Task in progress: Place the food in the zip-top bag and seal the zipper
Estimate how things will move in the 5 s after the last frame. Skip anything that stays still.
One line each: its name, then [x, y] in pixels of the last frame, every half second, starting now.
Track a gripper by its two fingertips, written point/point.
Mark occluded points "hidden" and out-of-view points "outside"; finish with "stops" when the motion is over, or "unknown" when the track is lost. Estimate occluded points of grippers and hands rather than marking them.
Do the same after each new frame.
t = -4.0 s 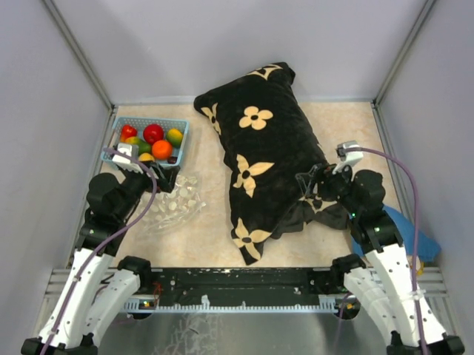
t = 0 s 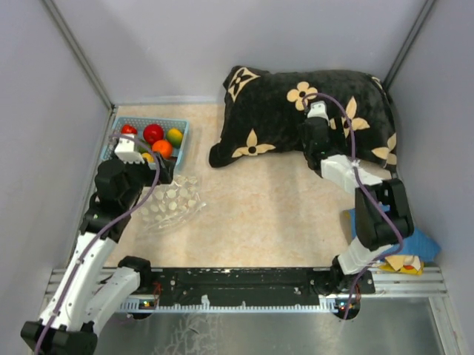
light blue plastic basket: [146, 143] [146, 143] [149, 144] [161, 153] [167, 158] stops
clear dotted zip-top bag: [169, 203] [169, 203] [169, 203] [172, 207] [173, 212] [174, 212] [175, 214] [176, 211] [178, 209] [182, 206] [206, 205]
dark red apple: [120, 152] hidden [123, 154] [132, 161] hidden hidden [143, 169] stops
orange: [162, 149] [162, 149] hidden hidden hidden [185, 163] stops
bright red round fruit: [153, 134] [153, 134] [155, 135] [160, 141] hidden [171, 147] stops
small red pepper: [129, 132] [129, 132] [131, 134] [141, 142] [145, 146] stops
yellow-green citrus fruit: [175, 138] [175, 138] hidden hidden [195, 149] stops
green and yellow mango: [139, 145] hidden [139, 147] [148, 152] hidden [159, 160] stops
small yellow lemon: [146, 159] hidden hidden hidden [171, 174] stops
small dark plum: [172, 160] hidden hidden hidden [196, 174] stops
robot's left gripper: [148, 162]/[173, 161] [166, 157]/[189, 153] [179, 161]/[199, 156] [203, 172]/[221, 169] [186, 169]/[207, 164] [165, 203]/[182, 187] [167, 229]/[183, 210] [164, 240]/[180, 220] [174, 235]/[175, 233] [176, 228]/[176, 228] [194, 231]/[194, 231]
robot's right gripper: [316, 139]/[340, 135] [301, 159]/[327, 158] [283, 172]/[307, 168] [284, 174]/[307, 170] [283, 175]/[307, 171] [279, 177]/[302, 172] [276, 182]/[300, 177] [275, 183]/[298, 177] [270, 185]/[292, 179] [260, 189]/[280, 178] [247, 205]/[262, 190]

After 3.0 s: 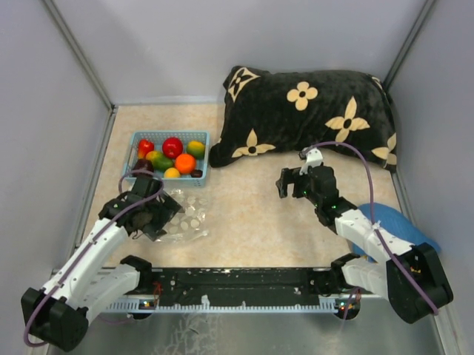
clear dotted zip-top bag: [175, 214] [176, 211] [178, 209] [185, 205] [210, 206] [248, 208] [263, 197] [267, 190] [267, 184] [268, 182] [264, 183]
robot's left gripper: [166, 231]/[182, 211] [164, 243]/[180, 223] [174, 234]/[175, 233] [177, 227]/[177, 227] [197, 233]/[197, 233] [225, 215]/[225, 215] [242, 201]/[242, 201] [247, 201]/[247, 201] [249, 201]/[250, 201] [244, 204]/[254, 204] [225, 203]/[241, 199]
robot's right gripper: [276, 182]/[299, 177] [275, 183]/[297, 177] [270, 186]/[291, 179] [259, 191]/[278, 180] [247, 206]/[262, 191] [246, 206]/[260, 190] [244, 221]/[255, 205] [248, 219]/[258, 210] [252, 209]/[259, 204] [258, 207]/[259, 207] [259, 200]/[260, 199]

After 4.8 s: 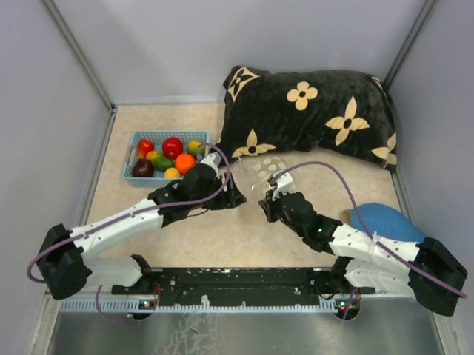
robot's left gripper: [229, 201]/[245, 199] [233, 194]/[249, 189] [240, 195]/[250, 193] [242, 201]/[242, 201] [244, 198]/[244, 198] [238, 199]/[238, 199] [231, 200]/[231, 200] [234, 199]/[234, 199] [231, 198]/[231, 198] [227, 195]/[229, 195] [220, 182]/[241, 181]
robot's right gripper: [259, 201]/[260, 201] [260, 200]/[260, 200] [260, 204]/[260, 203] [260, 206]/[262, 205] [246, 199]/[258, 193] [257, 192]/[258, 191] [275, 179]/[276, 179] [265, 184]/[274, 179] [264, 176]/[265, 176] [274, 170]/[275, 170] [275, 172]/[275, 172]

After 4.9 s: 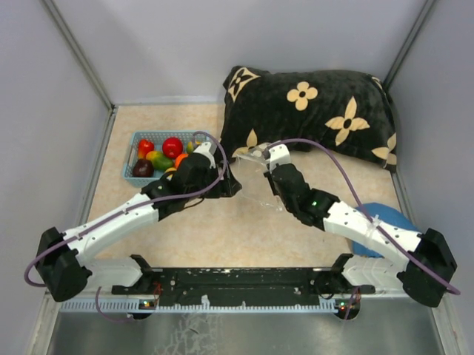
dark red apple: [143, 169] hidden [143, 169] [143, 169] [144, 169] [145, 169] [157, 170] [174, 171] [207, 173] [231, 176] [242, 182]
robot's left gripper: [222, 186]/[240, 185] [193, 170]/[214, 163] [152, 167]/[175, 157] [135, 169]/[158, 163] [130, 172]/[153, 168] [136, 177]/[156, 173] [136, 168]/[157, 162] [166, 174]/[185, 169] [205, 174]/[221, 175] [230, 178]/[244, 185] [237, 183]/[253, 190]
robot's right gripper: [275, 172]/[276, 172] [273, 172]/[273, 172] [270, 174]/[271, 173] [269, 177]/[270, 177] [268, 179]/[269, 179] [268, 179]/[269, 179] [269, 180]/[270, 180] [267, 180]/[268, 179] [264, 180]/[265, 180] [259, 183]/[260, 183] [256, 182]/[257, 182]

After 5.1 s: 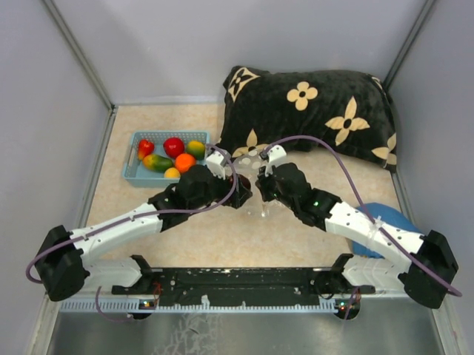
dark red apple: [240, 184] [244, 194] [250, 192] [249, 192] [258, 189] [271, 183] [275, 186] [271, 189] stops
robot's left gripper: [234, 186]/[251, 193] [231, 180]/[252, 188] [223, 181]/[245, 188] [217, 190]/[231, 192] [230, 179]/[232, 179] [232, 179]/[232, 179] [231, 185]/[234, 185] [207, 171]/[229, 173] [173, 163]/[198, 161] [166, 165]/[189, 160] [173, 165]/[195, 160]
robot's right gripper: [256, 182]/[257, 182] [256, 182]/[256, 182] [255, 180]/[256, 180] [255, 180]/[256, 180] [262, 177]/[263, 176] [264, 168]/[264, 168] [269, 170]/[270, 170] [267, 171]/[268, 171] [267, 171]/[267, 171] stops

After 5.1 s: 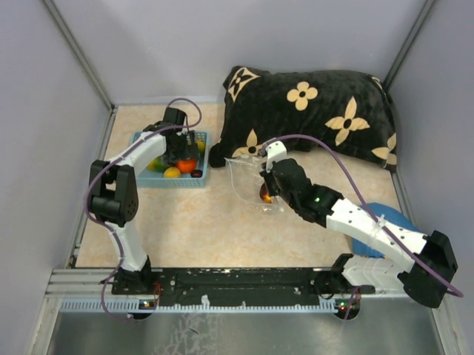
dark red apple: [270, 192] [269, 193] [269, 194] [269, 194] [268, 195] [264, 196] [262, 196] [265, 196] [266, 198] [264, 200] [260, 200]
orange: [187, 163] [185, 165] [181, 165] [181, 169] [210, 169] [234, 179] [245, 181] [243, 183] [252, 195] [251, 187] [247, 189]
robot's left gripper: [174, 165]/[196, 160] [177, 169]/[196, 164] [171, 167]/[191, 161] [171, 169]/[192, 163] [202, 169]/[221, 173] [229, 175]/[246, 188] [242, 172]/[260, 189] [234, 174]/[254, 189] [232, 171]/[255, 187] [224, 167]/[249, 181] [191, 157]/[219, 161]
robot's right gripper: [266, 175]/[266, 175] [264, 176]/[265, 175] [264, 176]/[264, 176] [264, 177]/[265, 177] [263, 177]/[264, 177] [261, 178]/[262, 177] [259, 179]/[260, 179] stops

